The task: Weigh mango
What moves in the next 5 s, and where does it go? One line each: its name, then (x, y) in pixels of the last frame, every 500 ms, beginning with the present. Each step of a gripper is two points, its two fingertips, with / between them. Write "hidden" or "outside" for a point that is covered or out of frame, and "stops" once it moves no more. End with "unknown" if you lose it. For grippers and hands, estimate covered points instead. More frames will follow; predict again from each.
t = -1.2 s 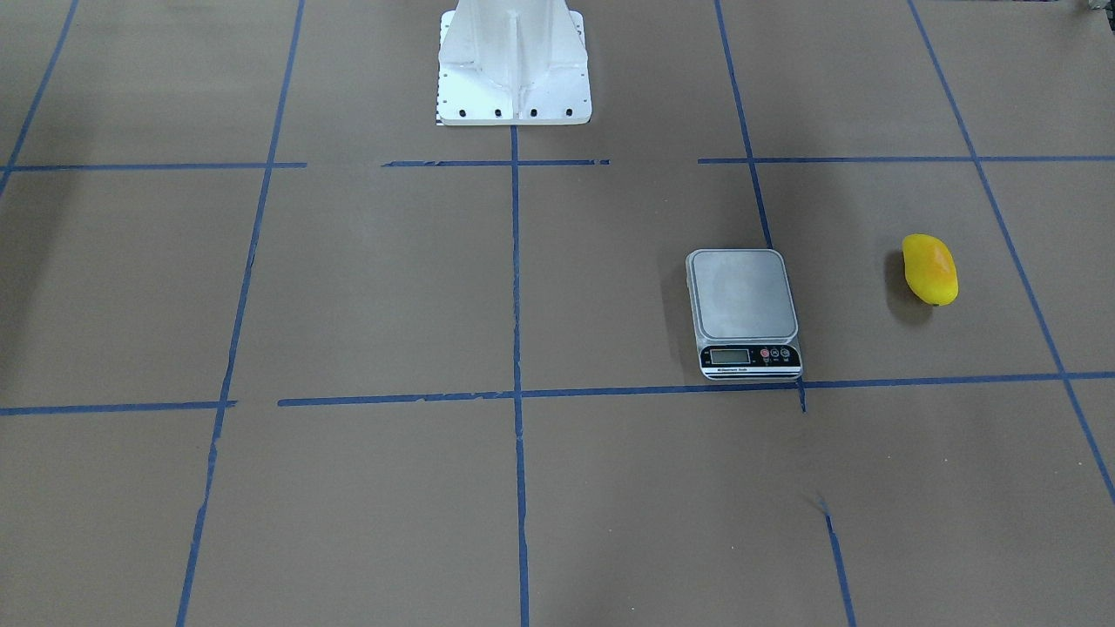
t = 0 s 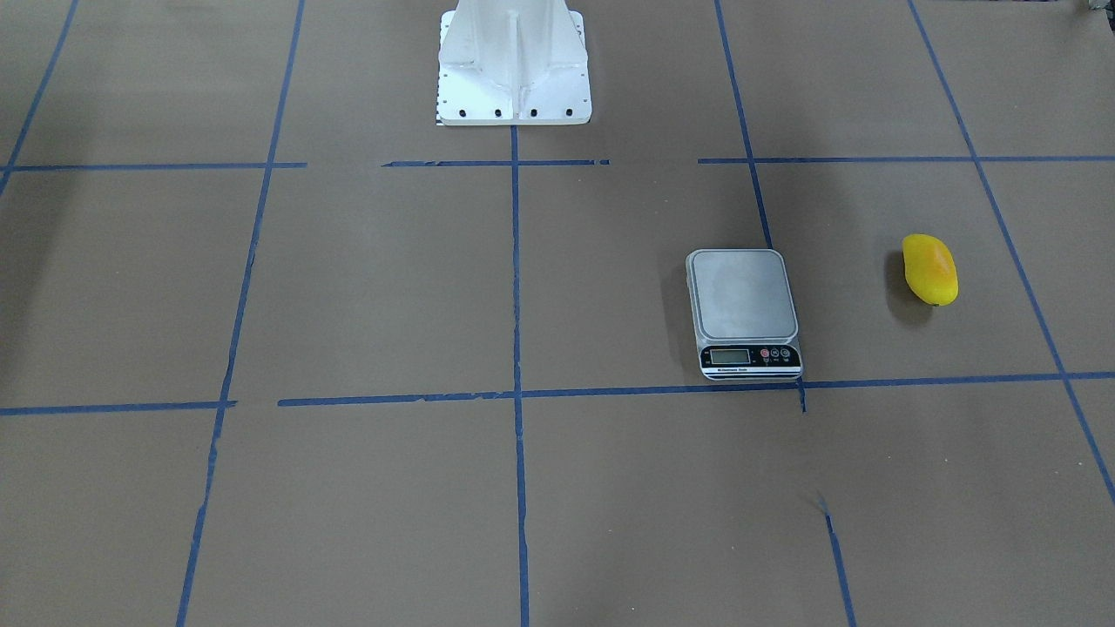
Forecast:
yellow mango: (930, 270) (930, 270) (930, 270) (926, 270) (880, 273) (835, 276) (794, 279) (773, 280) (752, 280) stops
black robot gripper: outside outside outside (907, 267)/(955, 268) (859, 270)/(909, 271) (812, 274)/(862, 273) (770, 277)/(820, 275) (752, 278)/(799, 276) (734, 279)/(778, 277) outside outside

